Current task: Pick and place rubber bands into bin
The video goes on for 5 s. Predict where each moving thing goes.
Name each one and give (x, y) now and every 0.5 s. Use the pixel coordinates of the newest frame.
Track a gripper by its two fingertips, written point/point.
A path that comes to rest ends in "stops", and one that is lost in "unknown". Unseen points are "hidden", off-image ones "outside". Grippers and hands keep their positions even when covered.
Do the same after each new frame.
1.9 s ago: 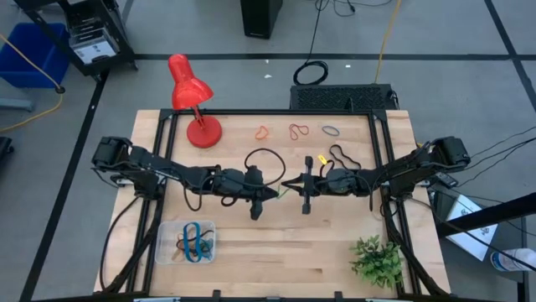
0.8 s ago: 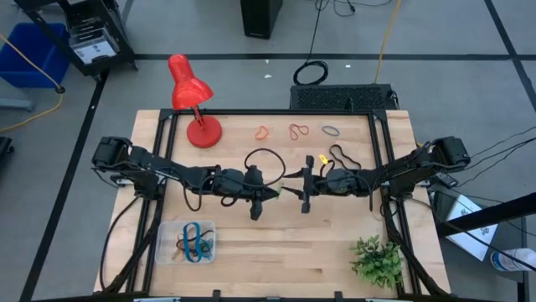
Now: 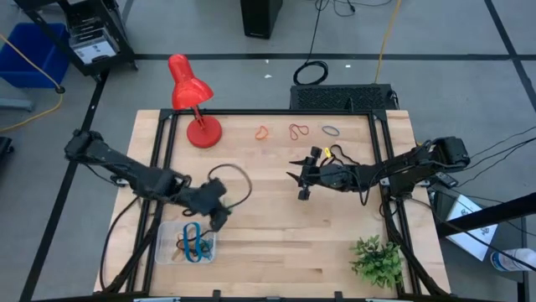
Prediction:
green rubber band: (229, 211) hidden hidden hidden hidden hidden (199, 246) stops
robot's left gripper: (232, 213)/(232, 213) (196, 240)/(196, 240) (186, 243)/(186, 243) (189, 242)/(189, 243) (191, 239)/(194, 241) (185, 243)/(190, 247) (211, 211)/(214, 217) (218, 195)/(220, 202) (221, 194)/(220, 202) (213, 188)/(211, 196) (211, 177)/(210, 184)

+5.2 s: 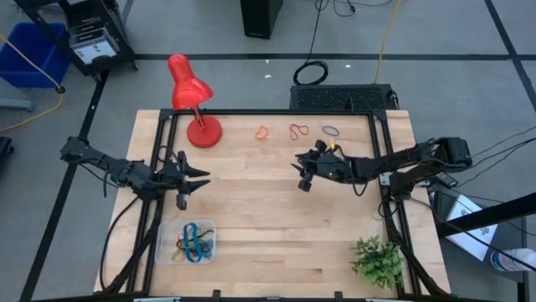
black rubber band: (345, 159) hidden (345, 159) (345, 159) (345, 159) (344, 158) (343, 158) (316, 151) (316, 154) (313, 161) (305, 171)
robot's left gripper: (211, 175)/(211, 182) (211, 175)/(211, 182) (211, 175)/(211, 182) (211, 175)/(211, 182) (211, 175)/(211, 182) (211, 175)/(211, 182) (211, 175)/(211, 182) (211, 175)/(211, 183) (211, 176)/(212, 183) (214, 178)/(214, 185) (231, 176)/(233, 184)
robot's right gripper: (291, 162)/(294, 155) (293, 145)/(297, 139) (315, 142)/(318, 137) (333, 155)/(337, 151) (338, 163)/(342, 159) (339, 165)/(342, 162) (329, 160)/(329, 160) (318, 148)/(318, 148) (319, 146)/(319, 146) (312, 156)/(312, 156) (300, 166)/(300, 166)

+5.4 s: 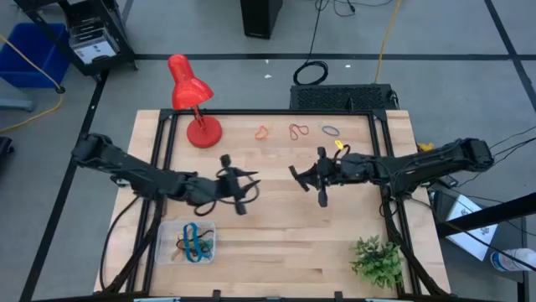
black rubber band: (298, 178) (296, 181) (293, 184) (291, 187) (289, 193) (289, 197) (292, 201) (291, 204) (287, 206) (286, 197) (281, 204)
robot's left gripper: (258, 172)/(261, 180) (277, 176)/(279, 184) (281, 174)/(283, 182) (283, 174)/(285, 181) (283, 171)/(285, 178) (285, 177)/(286, 184) (288, 190)/(288, 198) stops
robot's right gripper: (296, 176)/(296, 176) (295, 185)/(295, 185) (293, 186)/(293, 186) (292, 186)/(292, 186) (290, 192)/(290, 192) (289, 194)/(289, 194) (289, 191)/(289, 191) (288, 190)/(288, 190) (285, 191)/(285, 191) stops

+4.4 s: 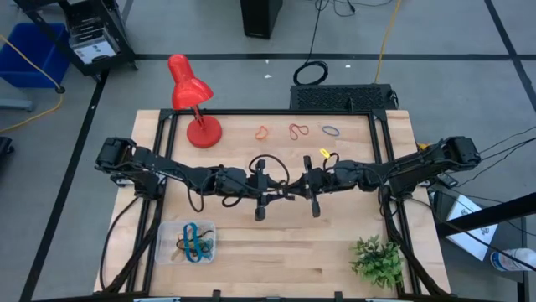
black rubber band: (286, 195) (282, 203) (279, 206) (278, 205) (272, 206) (262, 207) (224, 240) (202, 244) hidden hidden hidden
robot's left gripper: (287, 188)/(287, 195) (288, 188)/(288, 195) (288, 190)/(288, 192) (288, 191)/(288, 191) (286, 194)/(286, 194) (272, 192)/(272, 192) (224, 229)/(224, 229) (195, 230)/(195, 230) (194, 235)/(194, 235) (203, 238)/(204, 238) (202, 233)/(206, 240)
robot's right gripper: (283, 189)/(283, 189) (283, 188)/(283, 188) (283, 188)/(283, 188) (283, 189)/(283, 188) (288, 194)/(287, 183) (301, 194)/(300, 184) (300, 188)/(299, 177) (299, 180)/(299, 170) stops

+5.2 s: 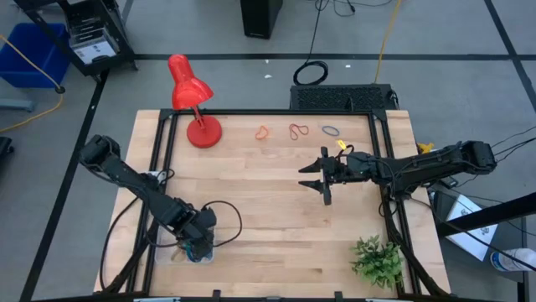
robot's left gripper: (200, 233)/(204, 243) (210, 198)/(213, 211) (210, 187)/(213, 200) (210, 187)/(213, 199) (210, 184)/(214, 196) (211, 183)/(215, 195) (211, 183)/(215, 195) (211, 183)/(215, 195) (211, 183)/(215, 195) (211, 183)/(215, 195) (218, 183)/(222, 195)
robot's right gripper: (299, 180)/(299, 170) (299, 181)/(299, 170) (299, 163)/(302, 155) (329, 123)/(334, 119) (327, 126)/(331, 122) (325, 130)/(329, 126) (323, 133)/(327, 129) (324, 134)/(327, 131) (326, 131)/(326, 131) (333, 104)/(333, 104) (336, 108)/(336, 108)

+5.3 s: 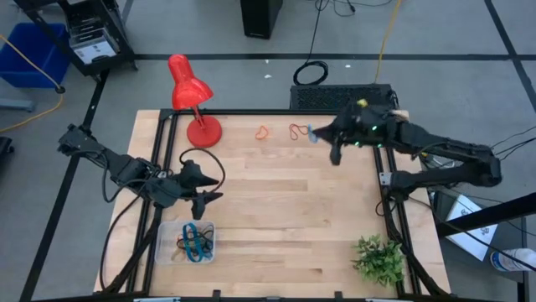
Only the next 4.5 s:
light blue rubber band: (312, 133) (288, 175) (269, 210) (270, 214) (270, 214) (270, 214) (267, 213) (256, 207) (224, 224) hidden
robot's left gripper: (220, 182)/(224, 194) (229, 183)/(233, 195) (259, 197)/(260, 211) (271, 205)/(271, 219) (273, 207)/(273, 218) (273, 212)/(272, 212) (272, 212)/(272, 212) (262, 203)/(262, 203) (224, 221)/(224, 222) (193, 236)/(193, 236)
robot's right gripper: (315, 130)/(315, 130) (281, 190)/(281, 190) (272, 213)/(272, 213) (272, 216)/(272, 216) (272, 216)/(272, 216) (272, 216)/(272, 216) (275, 215)/(275, 213) (290, 204)/(288, 194) (292, 191)/(291, 181) (287, 182)/(287, 172)

